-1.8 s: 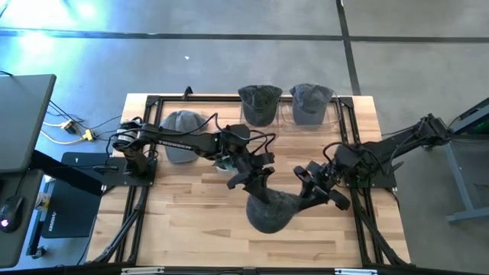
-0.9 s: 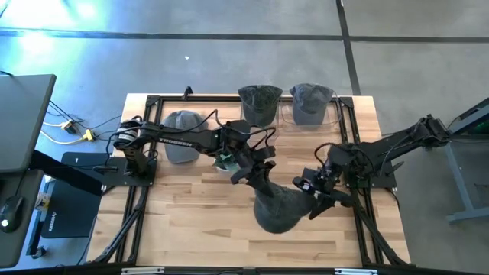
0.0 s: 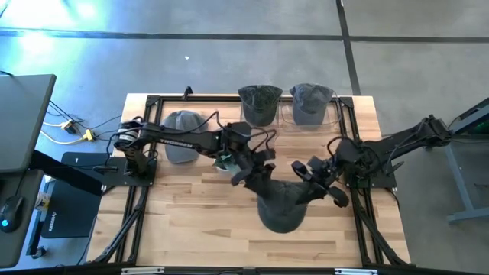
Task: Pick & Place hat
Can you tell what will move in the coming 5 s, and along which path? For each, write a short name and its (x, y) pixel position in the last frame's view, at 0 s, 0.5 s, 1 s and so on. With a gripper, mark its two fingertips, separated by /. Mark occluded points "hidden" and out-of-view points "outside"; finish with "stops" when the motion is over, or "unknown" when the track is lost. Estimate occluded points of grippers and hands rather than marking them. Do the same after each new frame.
charcoal baseball cap: (282, 205) (280, 206) (278, 210) (272, 210) (272, 198) (269, 165) (265, 132) (264, 114) (265, 106) (261, 101) (261, 102)
robot's left gripper: (274, 199)/(270, 201) (263, 210)/(260, 211) (266, 205)/(266, 205) (265, 205)/(265, 205) (266, 188)/(266, 188) (265, 146)/(265, 146) (258, 105)/(258, 105) (256, 94)/(256, 94) (259, 86)/(256, 90) (252, 80)/(248, 85) (255, 75)/(251, 79)
robot's right gripper: (298, 202)/(297, 202) (302, 200)/(302, 199) (306, 205)/(303, 203) (307, 208)/(303, 205) (304, 200)/(304, 199) (291, 143)/(291, 143) (278, 112)/(278, 112) (280, 101)/(280, 101) (282, 85)/(282, 85) (277, 87)/(277, 87) (274, 87)/(274, 87)

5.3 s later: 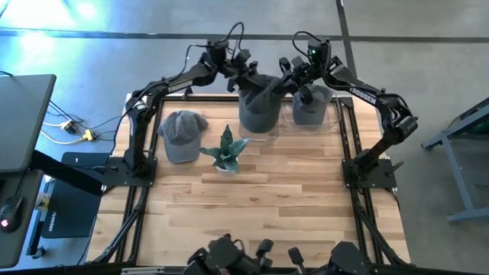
robot's left gripper: (266, 83)/(262, 87) (264, 85)/(260, 87) (261, 82)/(261, 82) (264, 85)/(264, 85) (264, 86)/(264, 86) (259, 90)/(255, 92) (253, 84)/(253, 84) (253, 83)/(253, 83) (253, 83)/(253, 83) (252, 74)/(250, 75) (242, 59)/(239, 61)
robot's right gripper: (273, 90)/(273, 90) (277, 90)/(276, 90) (284, 88)/(279, 86) (276, 87)/(270, 80) (276, 90)/(275, 89) (282, 89)/(281, 88) (283, 92)/(281, 91) (275, 92)/(270, 87) (272, 95)/(271, 93) (270, 89)/(270, 89) (266, 99)/(265, 98)

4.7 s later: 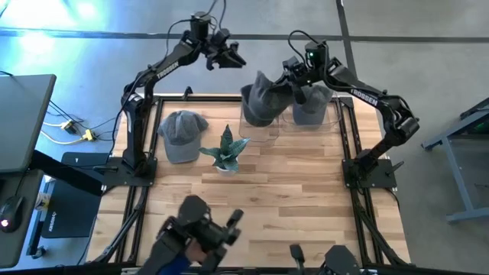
charcoal baseball cap: (268, 95) (264, 101) (261, 106) stops
robot's left gripper: (246, 64)/(243, 67) (243, 60)/(240, 63) (244, 62)/(240, 64) (247, 66)/(244, 68) (248, 72)/(244, 74) (243, 101)/(241, 105) (247, 107)/(245, 112) (247, 97)/(246, 107) (240, 94)/(240, 106) (241, 103)/(240, 112) (242, 100)/(242, 100)
robot's right gripper: (270, 90)/(269, 89) (264, 103)/(264, 101) (261, 107)/(260, 105) (258, 107)/(257, 103) (271, 102)/(271, 92) (280, 114)/(280, 106) (281, 108)/(281, 107) (279, 107)/(279, 107) (278, 106)/(278, 106) (277, 103)/(277, 103) (280, 94)/(280, 93)

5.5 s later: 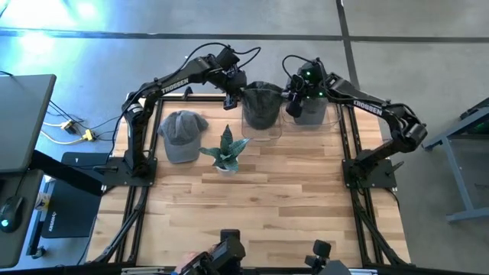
light gray baseball cap: (182, 136) (182, 136) (182, 136) (182, 136) (183, 138) (189, 137) (217, 99) (251, 88) (276, 111) (284, 136) (279, 145)
robot's left gripper: (242, 94)/(242, 95) (236, 86)/(239, 96) (209, 98)/(214, 105) (172, 111)/(180, 115) (169, 120)/(177, 124) (178, 130)/(178, 130) (203, 88)/(203, 88) (254, 68)/(254, 68) (274, 103)/(274, 103) (282, 133)/(282, 133) (283, 129)/(283, 129)
robot's right gripper: (282, 96)/(283, 92) (286, 90)/(290, 82) (285, 89)/(289, 82) (284, 89)/(288, 83) (285, 89)/(288, 83) (284, 90)/(287, 84) (290, 82)/(293, 77) (305, 78)/(309, 69) (320, 100)/(324, 87) (317, 129)/(314, 115) (296, 138)/(296, 125)

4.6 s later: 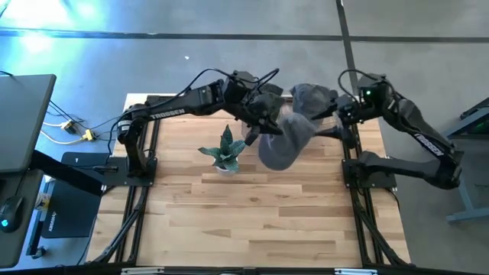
light gray baseball cap: (286, 141) (277, 146) (272, 155) (270, 171) (273, 186) (273, 186) (283, 194) (303, 212) (301, 206) (304, 212) (297, 215)
robot's left gripper: (282, 132)/(282, 132) (283, 129)/(283, 129) (280, 144)/(279, 144) (287, 141)/(284, 145) (284, 138)/(283, 139) (280, 163)/(280, 164) (266, 183)/(266, 184) (276, 180)/(276, 181) (295, 188)/(290, 196) (296, 204)/(285, 212) (280, 222)/(277, 223)
robot's right gripper: (314, 134)/(310, 120) (296, 142)/(295, 131) (319, 159)/(318, 158) (309, 146)/(308, 142) (314, 174)/(310, 165) (303, 188)/(295, 179) (305, 196)/(304, 195) (315, 213)/(315, 213) (310, 200)/(310, 200) (308, 197)/(308, 197) (316, 203)/(316, 202)

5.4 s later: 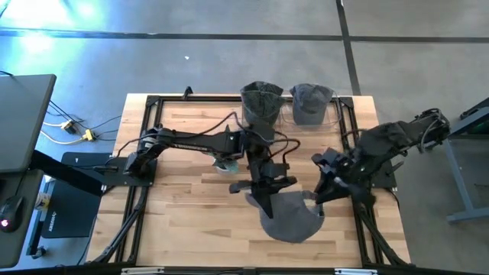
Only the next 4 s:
light gray baseball cap: (288, 215) (293, 178) (311, 145) (307, 139) (307, 132) (306, 131) (305, 133) (303, 135) (301, 137)
robot's left gripper: (273, 219)/(272, 220) (288, 185)/(288, 185) (309, 149)/(309, 149) (311, 125)/(311, 125) (312, 122)/(312, 122) (313, 117)/(313, 117) (314, 115)/(314, 115) (314, 116)/(314, 116) (310, 124)/(310, 124)
robot's right gripper: (319, 203)/(315, 199) (352, 181)/(343, 173) (336, 192)/(327, 182) (365, 177)/(353, 165) (346, 155)/(341, 140) (342, 155)/(338, 132) (326, 154)/(326, 133) (326, 147)/(326, 143) (342, 158)/(342, 157)

